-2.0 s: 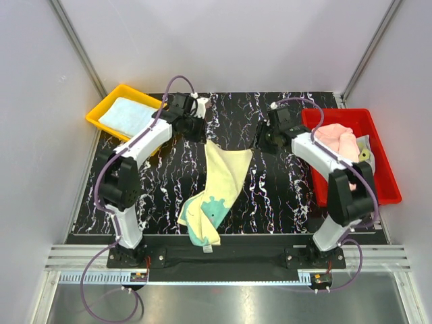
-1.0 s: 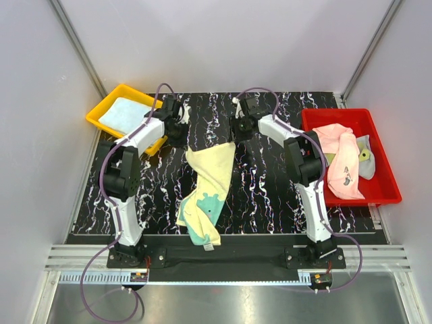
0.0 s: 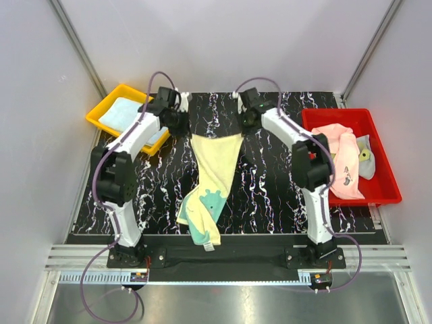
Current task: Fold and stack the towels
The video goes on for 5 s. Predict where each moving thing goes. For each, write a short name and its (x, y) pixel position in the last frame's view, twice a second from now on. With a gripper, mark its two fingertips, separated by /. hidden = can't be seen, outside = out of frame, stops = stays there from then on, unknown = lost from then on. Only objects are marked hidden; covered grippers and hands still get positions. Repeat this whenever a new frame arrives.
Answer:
yellow and teal hippo towel: (210, 187) (228, 121) (233, 136) (238, 152) (238, 155) (238, 156) (239, 163) (240, 167) stops
robot's left gripper: (191, 137)/(191, 137) (190, 109)/(190, 109) (199, 131)/(199, 131) (204, 101)/(204, 101) (209, 100)/(209, 100) (204, 127)/(204, 127) (210, 152)/(210, 152) (209, 174)/(210, 174) (205, 174)/(211, 176) (208, 181)/(215, 182) (203, 181)/(209, 181)
robot's right gripper: (243, 135)/(243, 135) (274, 104)/(274, 104) (288, 133)/(288, 133) (270, 101)/(270, 101) (260, 99)/(260, 99) (265, 119)/(265, 119) (273, 146)/(273, 146) (273, 174)/(273, 174) (267, 182)/(274, 184) (266, 186)/(273, 188) (265, 190)/(272, 192)

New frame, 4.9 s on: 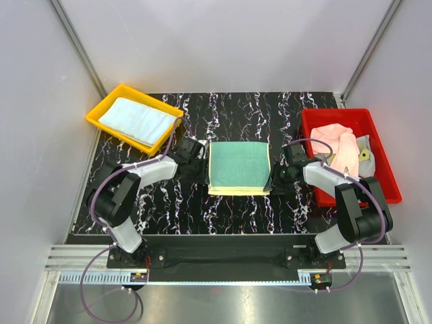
yellow and teal hippo towel: (240, 168) (240, 168) (240, 168) (240, 168) (240, 168) (240, 168) (240, 168) (239, 169) (237, 172) (235, 174) (234, 176)
robot's left gripper: (203, 182)/(209, 182) (207, 183)/(212, 182) (208, 181)/(212, 181) (210, 186)/(213, 185) (212, 185)/(212, 185) (211, 184)/(211, 184) (211, 184)/(211, 184) (210, 180)/(210, 180) (207, 189)/(207, 189) (207, 179)/(207, 179) (205, 199)/(205, 199)
robot's right gripper: (265, 190)/(272, 192) (265, 188)/(271, 190) (266, 188)/(273, 190) (267, 188)/(274, 190) (267, 187)/(273, 189) (268, 187)/(271, 188) (269, 186)/(269, 186) (266, 182)/(266, 182) (265, 185)/(265, 185) (264, 178)/(264, 178) (265, 194)/(265, 194)

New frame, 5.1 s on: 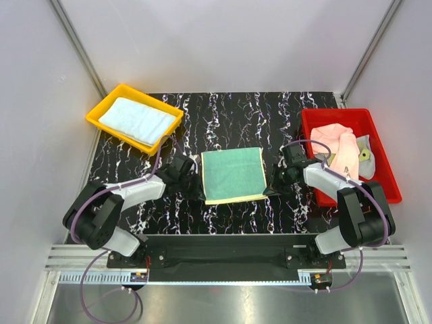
robot's left gripper: (205, 198)/(205, 198) (207, 197)/(207, 197) (200, 177)/(208, 176) (204, 165)/(209, 164) (209, 150)/(215, 150) (205, 153)/(211, 153) (204, 152)/(211, 152) (203, 152)/(209, 152) (200, 139)/(207, 140) (204, 141)/(211, 143) (206, 143)/(212, 145)
robot's right gripper: (265, 194)/(265, 194) (267, 194)/(268, 194) (268, 188)/(270, 189) (265, 192)/(268, 193) (250, 150)/(252, 150) (251, 156)/(252, 156) (255, 151)/(255, 151) (257, 150)/(258, 150) (258, 141)/(262, 140) (267, 145)/(273, 145) (263, 148)/(266, 148)

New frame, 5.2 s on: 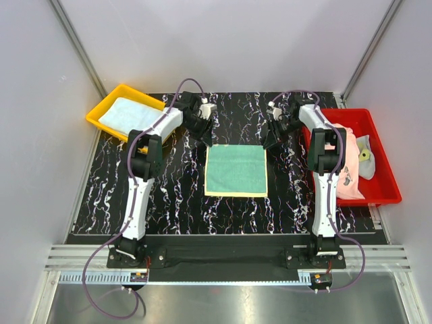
yellow and teal hippo towel: (236, 171) (236, 170) (234, 165) (233, 163) (232, 165) (232, 171) (232, 174) (232, 174) (231, 175) stops
robot's left gripper: (206, 143)/(211, 145) (210, 145)/(210, 145) (205, 142)/(205, 142) (202, 136)/(202, 136) (201, 145)/(201, 145) (201, 158)/(201, 158) (202, 175)/(202, 175) (197, 179)/(202, 181) (212, 180)/(217, 182) (202, 183)/(210, 185) (205, 185)/(212, 186)
robot's right gripper: (264, 149)/(266, 148) (264, 149)/(264, 149) (264, 145)/(264, 145) (263, 137)/(263, 137) (264, 147)/(264, 147) (264, 159)/(264, 159) (264, 170)/(264, 170) (263, 178)/(269, 177) (258, 170)/(258, 170) (254, 175)/(255, 175) (244, 184)/(244, 184)

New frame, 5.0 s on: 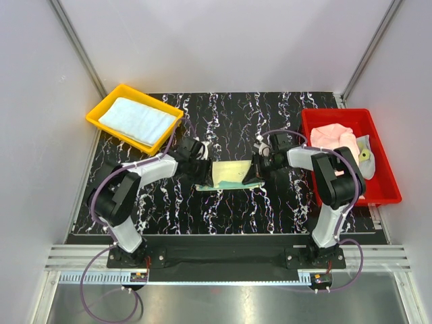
yellow and teal hippo towel: (229, 176) (229, 176) (229, 176) (229, 177) (229, 177) (229, 177) (225, 176) (216, 174) (204, 169) (191, 164) (166, 140)
robot's left gripper: (205, 184)/(213, 185) (202, 183)/(210, 183) (196, 190)/(203, 190) (191, 180)/(200, 179) (195, 180)/(203, 178) (198, 180)/(204, 178) (203, 178)/(203, 178) (188, 169)/(188, 169) (180, 165)/(180, 165) (168, 153)/(168, 153) (144, 123)/(144, 123)
robot's right gripper: (243, 183)/(243, 183) (245, 183)/(245, 183) (253, 183)/(253, 183) (255, 178)/(255, 178) (255, 172)/(255, 173) (254, 171)/(255, 171) (253, 169)/(254, 169) (253, 168)/(254, 168) (252, 164)/(253, 165) (253, 164)/(254, 164) (251, 152)/(252, 152)

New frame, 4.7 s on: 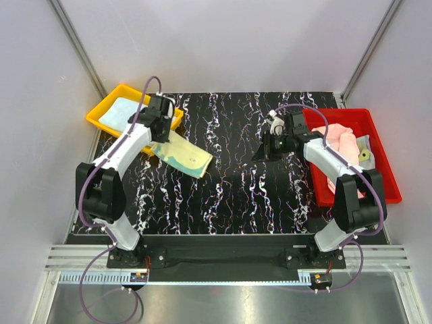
yellow and teal hippo towel: (181, 154) (159, 132) (145, 125) (139, 124) (138, 124) (134, 121) stops
pink towel: (340, 157) (340, 157) (340, 157) (340, 157) (340, 157) (340, 157) (340, 157) (341, 157) (341, 157) (341, 153) (330, 135)
robot's left gripper: (160, 140)/(160, 140) (135, 119)/(135, 119) (119, 109)/(119, 109) (111, 113)/(112, 113) (116, 117)/(137, 115) (194, 127)/(216, 134) (186, 134)/(207, 138) (189, 136)/(210, 140) (190, 137)/(210, 142) stops
robot's right gripper: (252, 160)/(253, 160) (250, 151)/(251, 151) (251, 150)/(252, 150) (255, 148)/(256, 148) (254, 141)/(270, 145) (326, 135)/(343, 146) (342, 161)/(344, 162) (354, 150)/(354, 150) (346, 154)/(353, 157) (350, 154)/(350, 154) (352, 126)/(352, 126)

